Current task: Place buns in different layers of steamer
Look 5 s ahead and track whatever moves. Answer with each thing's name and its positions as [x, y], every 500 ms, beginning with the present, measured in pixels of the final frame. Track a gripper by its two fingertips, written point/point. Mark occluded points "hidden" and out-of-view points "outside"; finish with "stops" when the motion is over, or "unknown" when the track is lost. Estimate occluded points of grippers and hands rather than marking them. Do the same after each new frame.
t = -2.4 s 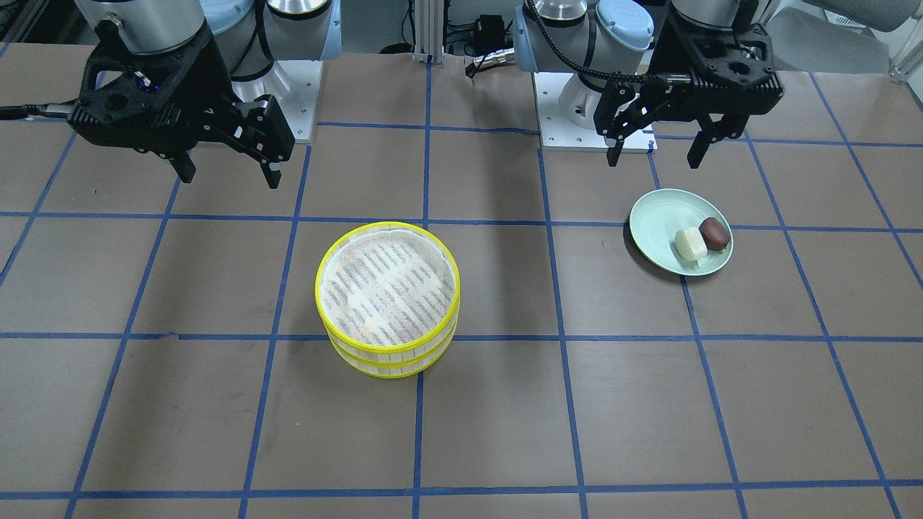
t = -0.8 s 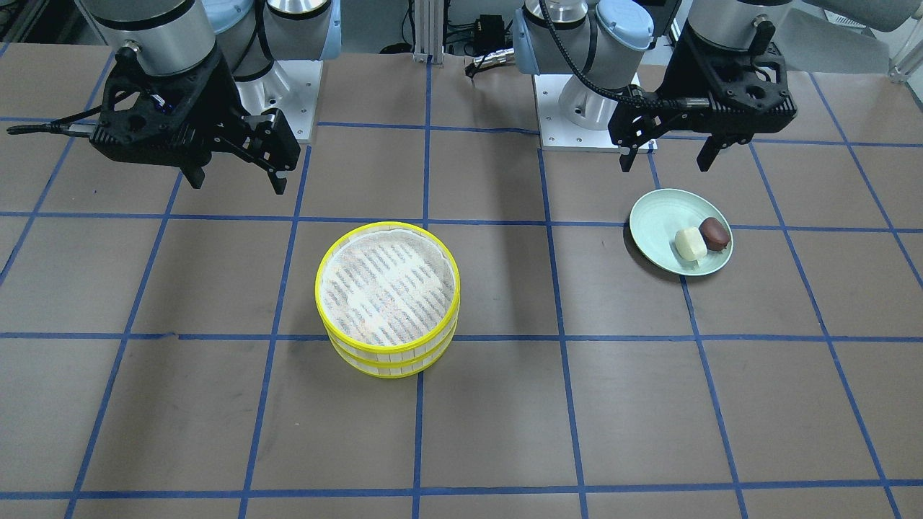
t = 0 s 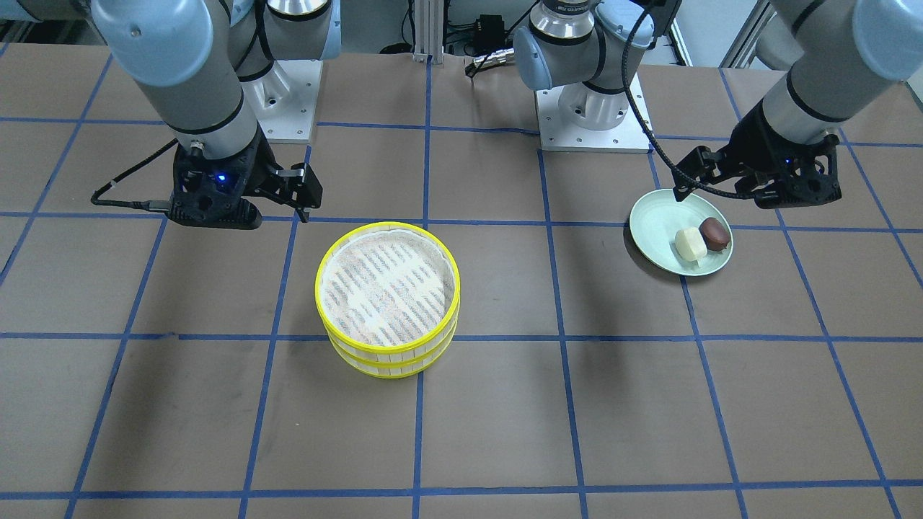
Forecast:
yellow-rimmed upper steamer layer: [388, 293] [388, 293] [388, 293] [388, 293] [388, 293] [390, 293] [394, 293] [398, 293] [316, 285] [230, 278] [194, 271]
white bun: [689, 245] [689, 245] [689, 245] [688, 243] [687, 242] [686, 243] [685, 247] [684, 251] [629, 264] [570, 278] [508, 281]
robot's left gripper: [733, 192]/[677, 197] [729, 206]/[681, 214] [726, 225]/[684, 234] [714, 237]/[677, 245] [704, 237]/[671, 244] [693, 236]/[682, 238] [700, 234]/[696, 235] [692, 247]/[689, 248] [635, 270]/[631, 271] [585, 272]/[582, 273] [474, 272]/[470, 273]
robot's right gripper: [306, 216]/[243, 213] [325, 240]/[274, 237] [332, 257]/[289, 254] [341, 263]/[301, 260] [348, 268]/[309, 265] [343, 270]/[317, 268] [333, 271]/[328, 270] [331, 278]/[325, 277] [311, 264]/[305, 264] [180, 258]/[174, 258] [87, 253]/[80, 253]

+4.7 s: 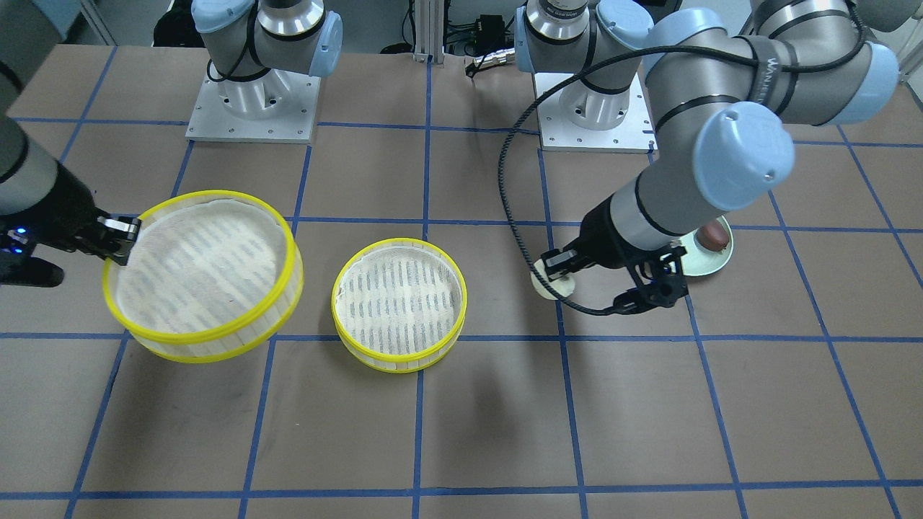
yellow-rimmed upper steamer layer: [203, 275] [189, 269] [175, 263] [178, 260] [209, 258] [262, 259] [323, 265] [385, 271] [403, 275] [399, 278] [398, 280]
white bun: [552, 283] [488, 281] [425, 279] [396, 283] [383, 293] [378, 300] hidden hidden hidden hidden hidden
robot's left gripper: [552, 273]/[549, 274] [448, 277]/[444, 278] [413, 286]/[406, 288] [428, 281]/[389, 291] [445, 277]/[395, 290] [544, 282]/[491, 295] [686, 258]/[627, 268] [756, 239]/[703, 243] [750, 227]/[709, 232] [742, 229]/[704, 235] [732, 236]/[696, 243]
robot's right gripper: [131, 257]/[124, 257] [86, 251]/[80, 251] [93, 250]/[86, 250] [102, 249]/[96, 249] [120, 249]/[113, 249] [210, 244]/[204, 244] [320, 253]/[314, 253] [337, 257]/[332, 257] [335, 270]/[329, 270] stops

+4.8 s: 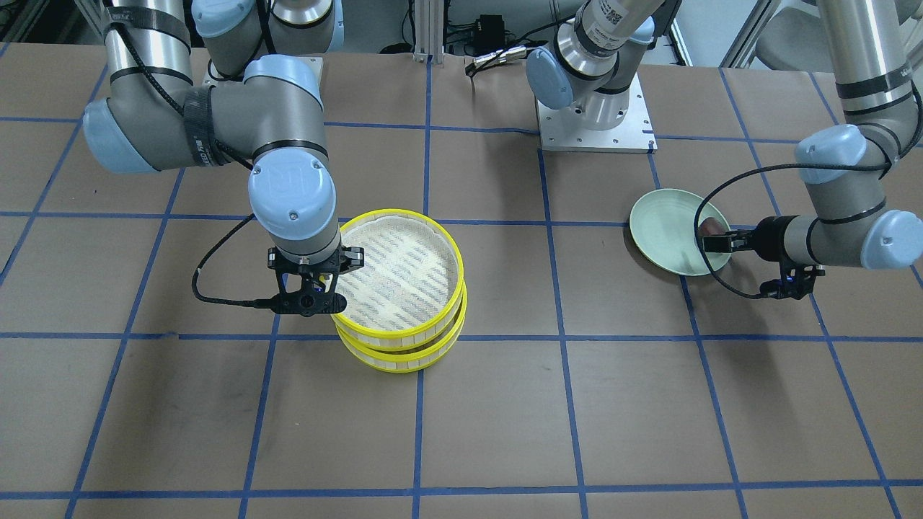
yellow-rimmed upper steamer layer: [397, 280] [400, 282] [403, 284] [405, 288] [406, 294] [409, 297] [412, 294] [414, 281] [416, 276] [416, 285] [417, 293]
yellow-rimmed base steamer layer: [399, 306] [401, 305] [403, 304] [405, 309] [406, 314] [408, 317] stops
brown bun: [711, 232] [709, 232] [707, 232] [709, 229] [712, 226] [710, 226] [699, 226] [674, 225] [657, 222] [652, 214] [647, 207]
robot's left gripper: [735, 234]/[698, 240] [731, 236]/[695, 243] [723, 233]/[690, 242] [712, 232]/[696, 236] [713, 229]/[708, 230] [733, 225]/[730, 226] [704, 228]/[700, 229] [676, 228]/[672, 230] [671, 223]/[667, 225] [665, 213]/[661, 215] [652, 207]/[648, 209]
robot's right gripper: [327, 273]/[321, 273] [334, 275]/[328, 275] [337, 277]/[332, 277] [338, 279]/[333, 278] [338, 282]/[333, 282] [342, 285]/[336, 285] [346, 281]/[341, 280] [347, 275]/[342, 275] [347, 251]/[342, 250] [350, 263]/[344, 262] [351, 271]/[346, 270]

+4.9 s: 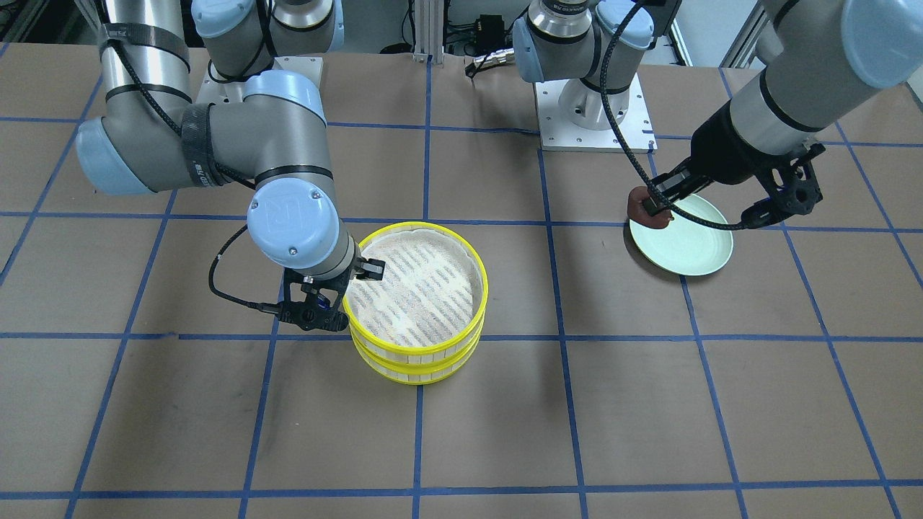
brown bun: [648, 208] [645, 207] [643, 206] [641, 206] [638, 206] [628, 210] [598, 228] [532, 247] [456, 266] [380, 285] [374, 286]
robot's left gripper: [653, 208]/[649, 210] [648, 206]/[644, 208] [647, 205]/[643, 207] [647, 205]/[642, 207] [646, 206]/[641, 208] [637, 207]/[633, 209] [612, 226]/[608, 227] [527, 259]/[522, 260] [433, 274]/[428, 275] [424, 266]/[388, 275] [468, 260]/[413, 270]
robot's right gripper: [351, 271]/[346, 270] [351, 273]/[346, 272] [353, 275]/[348, 274] [353, 276]/[348, 275] [351, 274]/[346, 273] [362, 266]/[334, 260] [355, 228]/[292, 218] [327, 183]/[253, 177] [313, 179]/[238, 173] stops

